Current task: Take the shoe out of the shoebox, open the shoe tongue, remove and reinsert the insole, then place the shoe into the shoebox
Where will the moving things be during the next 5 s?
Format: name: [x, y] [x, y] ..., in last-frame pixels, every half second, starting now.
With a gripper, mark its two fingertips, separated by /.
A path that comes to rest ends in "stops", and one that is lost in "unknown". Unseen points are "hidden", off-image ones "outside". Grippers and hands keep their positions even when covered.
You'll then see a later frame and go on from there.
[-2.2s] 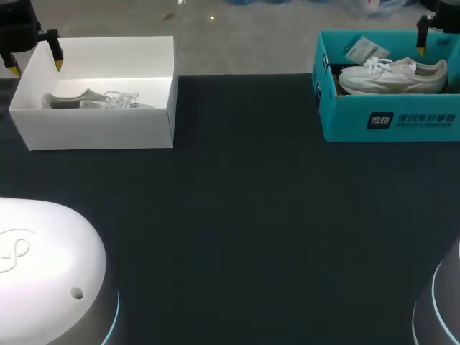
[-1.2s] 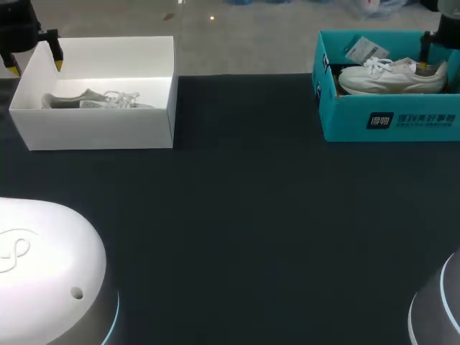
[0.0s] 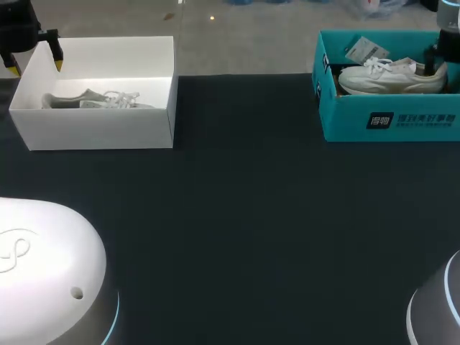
white sneaker: [394, 81] [397, 82] [402, 69] [408, 54] [414, 36] [413, 38] [411, 40] [410, 47] [382, 94] [354, 141] [327, 182]
robot's right gripper: [432, 83]/outside [444, 86]/[451, 87] [449, 79]/[452, 80] outside outside outside outside outside [452, 82]/[457, 82] [425, 126]/[429, 126] [396, 165]/[401, 165]

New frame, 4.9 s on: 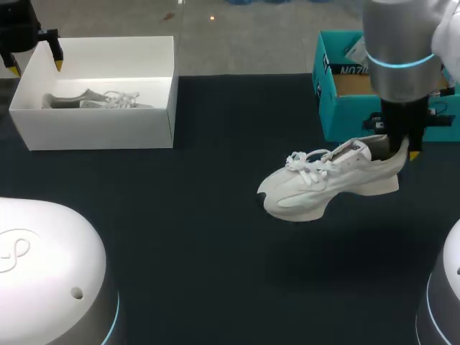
white sneaker: [332, 178] [308, 196] [285, 213] [271, 230] [261, 246] [264, 255] stops
robot's right gripper: [403, 158]/[408, 158] [371, 190]/[376, 190] [358, 192]/[363, 192] [346, 206]/[351, 206] [326, 224]/[331, 224] [322, 234]/[331, 234] [292, 228]/[331, 226] [296, 214]/[337, 200] [320, 211]/[350, 184] [341, 216]/[353, 183] [368, 217]/[355, 182]

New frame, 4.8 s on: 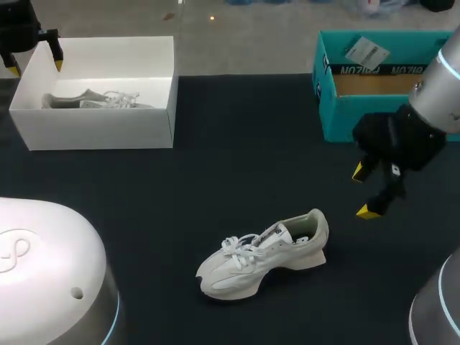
robot's right gripper: [362, 216]/[358, 182] [384, 214]/[368, 178] [401, 222]/[394, 184] [401, 225]/[396, 187] [401, 226]/[396, 187] [388, 236]/[381, 199] [363, 237]/[352, 202] [343, 249]/[329, 217] [328, 253]/[313, 222] [310, 256]/[296, 224] [300, 259]/[289, 233]

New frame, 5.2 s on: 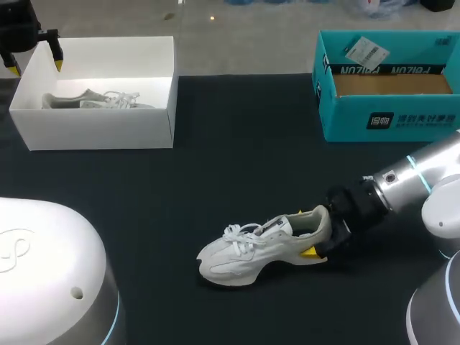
robot's left gripper: [57, 70]/[22, 75] [57, 70]/[22, 75] [57, 70]/[22, 75] [57, 70]/[22, 75] [57, 70]/[22, 75] [71, 67]/[35, 75] [118, 87]/[82, 95] [148, 92]/[118, 109] [151, 90]/[124, 108] [162, 91]/[149, 114] [173, 122]/[180, 149]
robot's right gripper: [301, 256]/[292, 230] [309, 260]/[306, 233] stops

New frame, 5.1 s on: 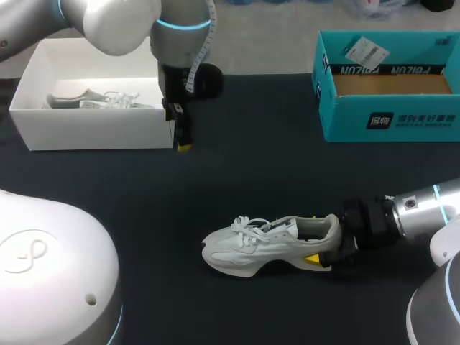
robot's left gripper: [170, 122]/[182, 149] [156, 118]/[184, 138] [161, 148]/[201, 157] [196, 183]/[238, 183] [223, 195]/[263, 201] [250, 201]/[290, 208] [270, 210]/[310, 219] [258, 221]/[298, 228] [264, 224]/[284, 227] [274, 227]/[275, 227] [265, 214]/[267, 214]

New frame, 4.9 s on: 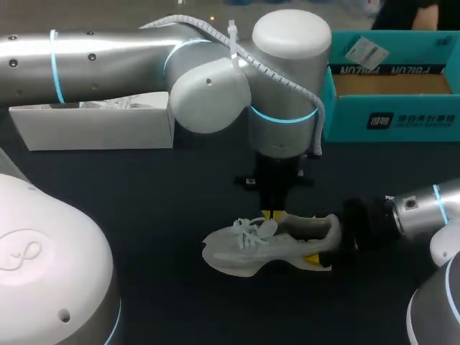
robot's left gripper: [270, 216]/[271, 216] [237, 219]/[238, 218] [207, 235]/[209, 234] [200, 250]/[201, 250] [195, 248]/[220, 244] [204, 232]/[245, 237] [210, 199]/[245, 220] [235, 188]/[254, 220] [255, 213]/[255, 220] [265, 219]/[265, 220] [286, 218]/[286, 218]

